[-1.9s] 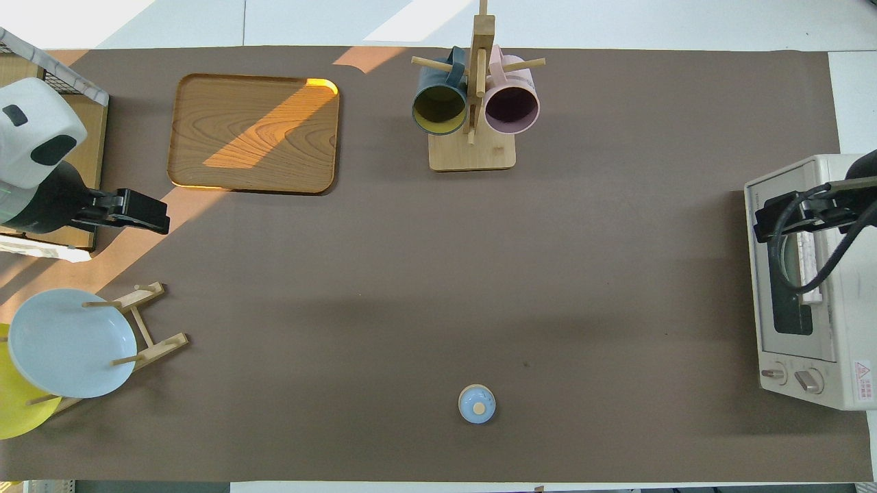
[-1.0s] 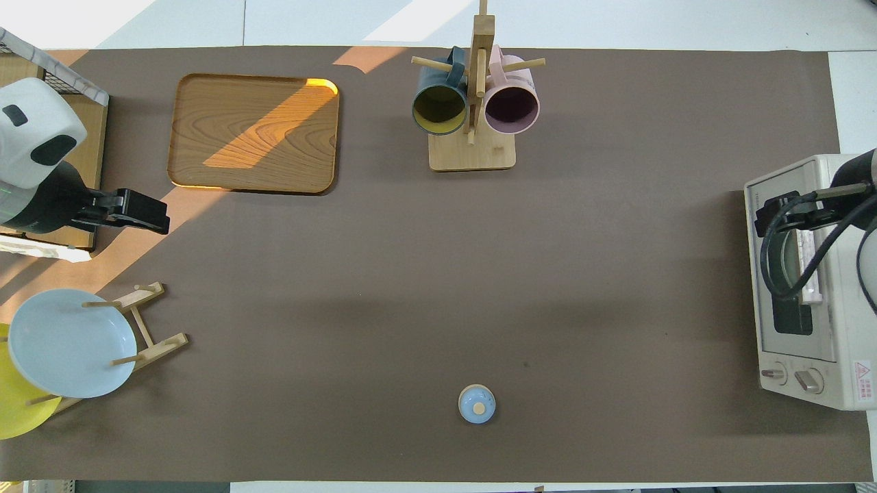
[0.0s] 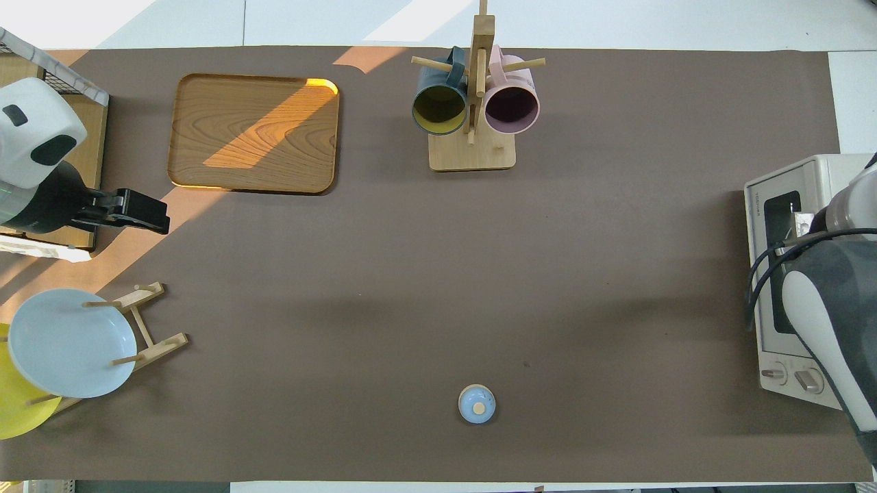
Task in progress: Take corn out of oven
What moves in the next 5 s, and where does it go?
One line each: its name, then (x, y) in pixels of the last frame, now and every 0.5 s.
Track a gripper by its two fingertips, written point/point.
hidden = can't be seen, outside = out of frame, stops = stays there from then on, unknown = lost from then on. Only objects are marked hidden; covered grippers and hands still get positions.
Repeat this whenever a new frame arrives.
oven door with glass window: (792, 263) (792, 263) (781, 263) (748, 264) (718, 268) stops
pale green plate: hidden hidden hidden hidden hidden hidden (780, 262) (780, 262) (777, 259) (680, 256) (582, 254)
yellow corn cob: hidden hidden hidden hidden hidden hidden hidden hidden (780, 257) (689, 255) (596, 253)
robot's right gripper: (802, 254)/(802, 254) (809, 264)/(808, 264) (793, 263)/(792, 264) (721, 262)/(721, 262) (659, 263)/(658, 264) (654, 254)/(653, 254) (719, 244)/(695, 243) (734, 263)/(708, 262) (739, 271)/(716, 273) (675, 259)/(673, 260) (539, 265)/(537, 265)

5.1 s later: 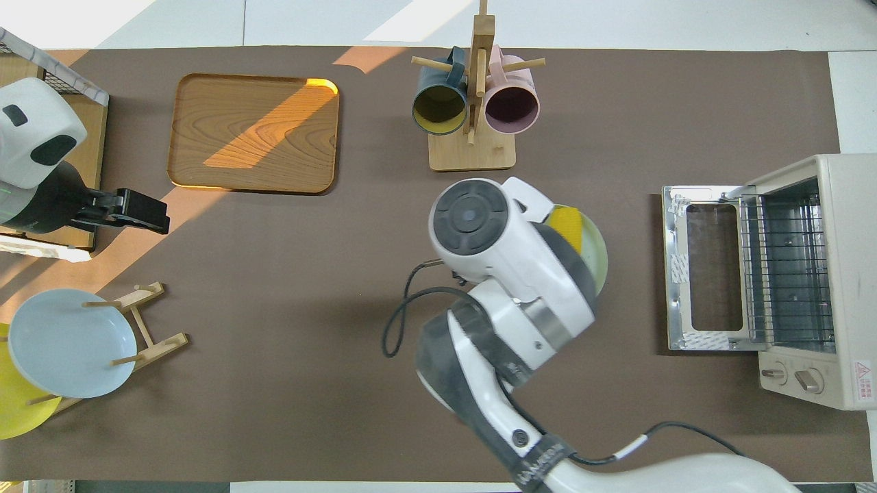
oven door with glass window: (711, 268) (711, 268) (711, 268) (711, 268) (711, 268) (725, 267) (767, 263) (788, 263) stops
pale green plate: (551, 259) (492, 267) stops
yellow corn cob: (565, 257) (505, 267) hidden (492, 266) (492, 266) (492, 266) (492, 266) (492, 266) (492, 266) (488, 257) (391, 215)
robot's left gripper: (161, 222)/(91, 221) (161, 222)/(90, 221) (161, 222)/(91, 221) (243, 227)/(175, 224) (401, 230)/(341, 235) (487, 253)/(433, 258) (513, 257)/(463, 262) (514, 255)/(466, 260) (517, 260)/(470, 265) (498, 240)/(471, 244) (410, 201)/(379, 207)
robot's right gripper: (500, 271)/(499, 272) (447, 267)/(442, 267) (502, 227)/(500, 227) (630, 239)/(629, 239) (659, 253)/(658, 253) (661, 255)/(661, 255) (746, 247)/(745, 247) (802, 253)/(798, 254) (841, 248)/(785, 252) (840, 230)/(768, 238) (816, 227)/(746, 237)

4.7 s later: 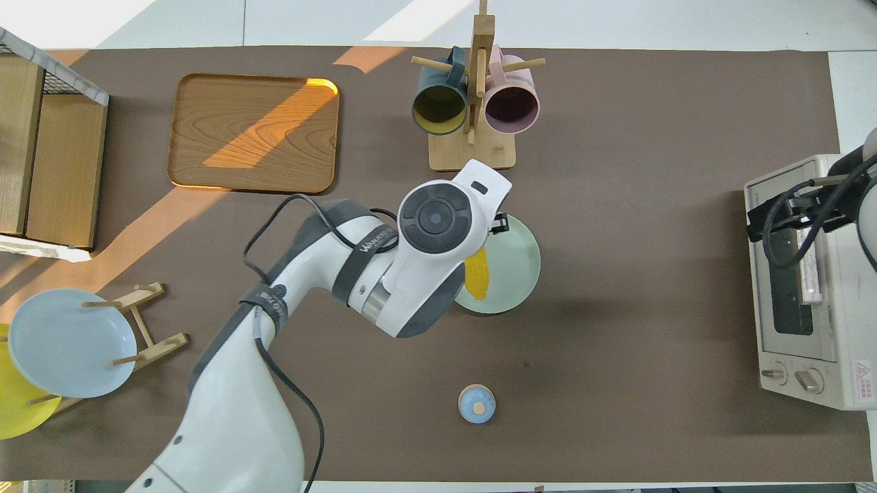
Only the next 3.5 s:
yellow corn cob: (471, 246) (318, 185) (231, 139) (241, 125) stops
robot's left gripper: (484, 229)/(455, 234) (301, 163)/(270, 168) (247, 116)/(220, 118) (255, 110)/(228, 110) (238, 100)/(189, 100) (150, 119)/(86, 123) (144, 197)/(72, 203) (165, 221)/(94, 225)
robot's right gripper: (827, 223)/(756, 233) (821, 228)/(751, 238) (810, 231)/(739, 240) stops

